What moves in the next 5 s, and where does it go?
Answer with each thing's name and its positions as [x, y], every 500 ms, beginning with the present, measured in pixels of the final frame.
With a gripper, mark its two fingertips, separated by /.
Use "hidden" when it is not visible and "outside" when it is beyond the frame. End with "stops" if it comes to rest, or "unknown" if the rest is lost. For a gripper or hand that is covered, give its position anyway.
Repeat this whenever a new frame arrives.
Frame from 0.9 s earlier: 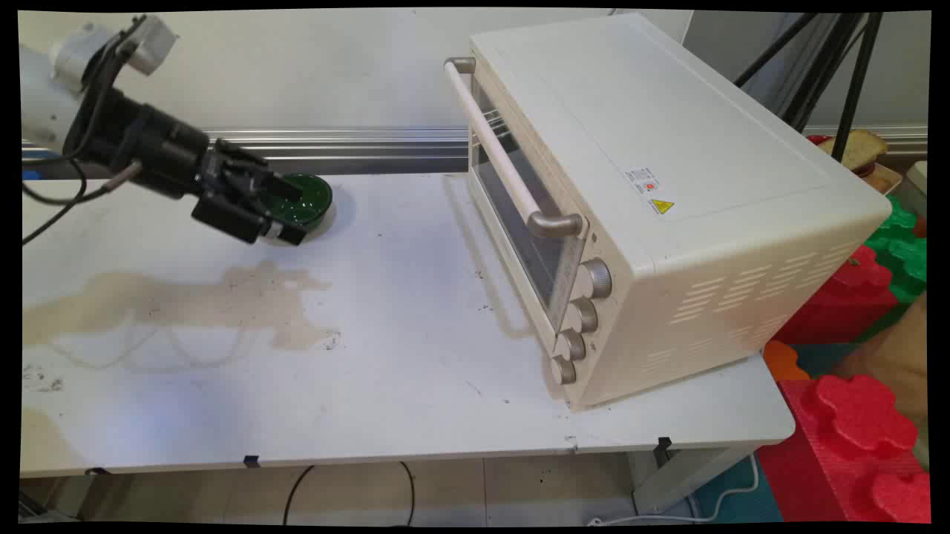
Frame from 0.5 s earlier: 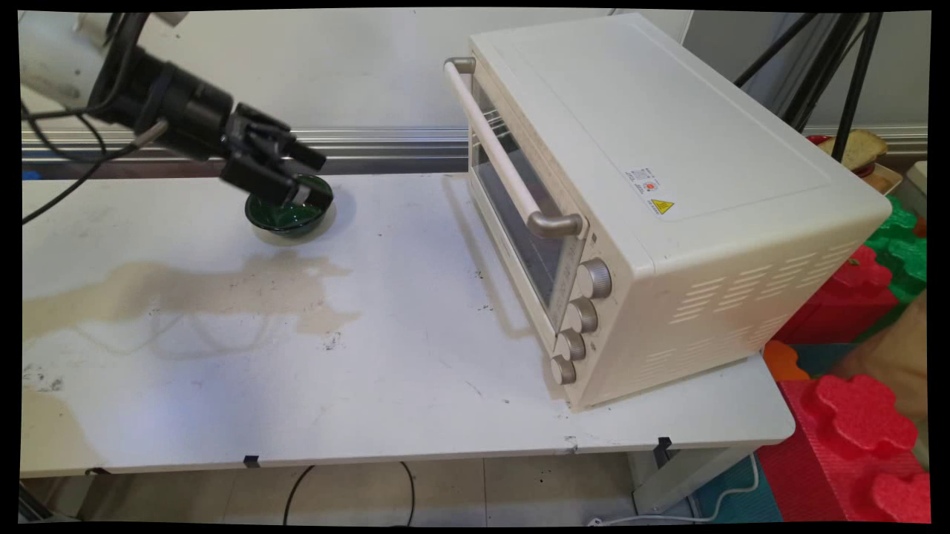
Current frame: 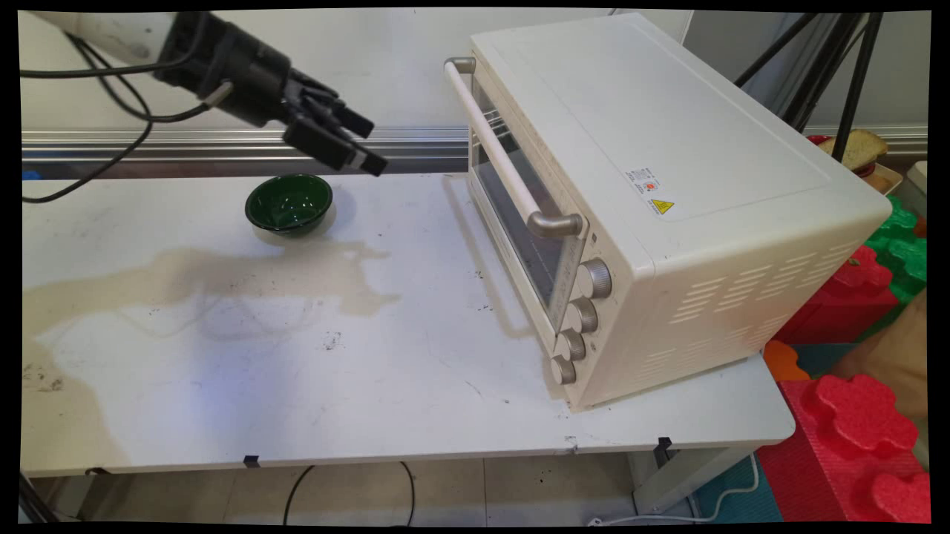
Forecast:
toaster oven door with handle: [517, 199] [517, 199] [517, 199] [517, 199] [517, 199] [517, 199] [517, 199] [506, 202] [489, 208] [470, 217] [452, 229]
black robot gripper: [383, 168]/[371, 129] [435, 160]/[418, 122] [472, 142]/[453, 105] [492, 130]/[474, 99] [504, 121]/[491, 100] [508, 122]/[501, 113] [512, 136]/[506, 126] [495, 149]/[489, 138] [463, 168]/[457, 158] [431, 196]/[425, 186] [405, 234]/[401, 224]

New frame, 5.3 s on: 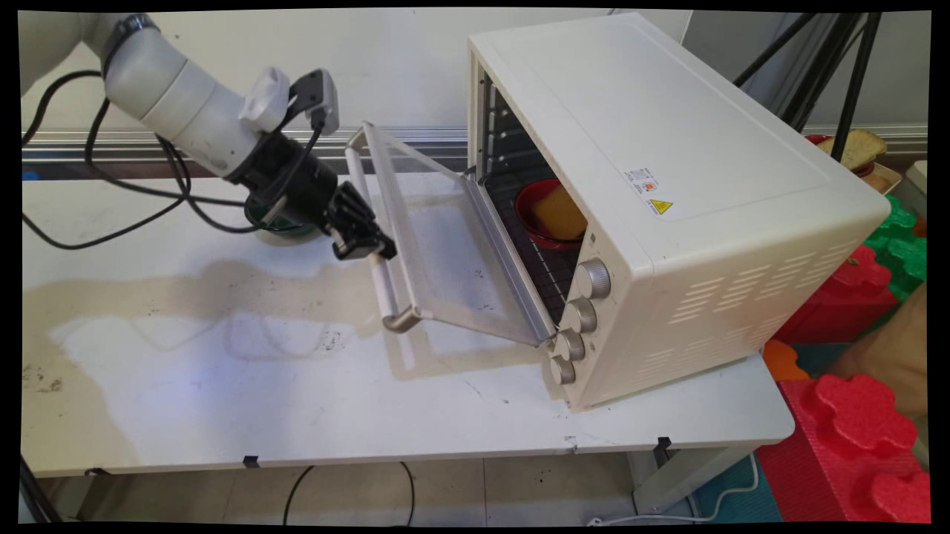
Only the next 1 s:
toaster oven door with handle: [445, 237] [438, 253] [435, 260]
black robot gripper: [393, 254]/[389, 243] [371, 284]/[368, 274] [365, 297]/[362, 286]

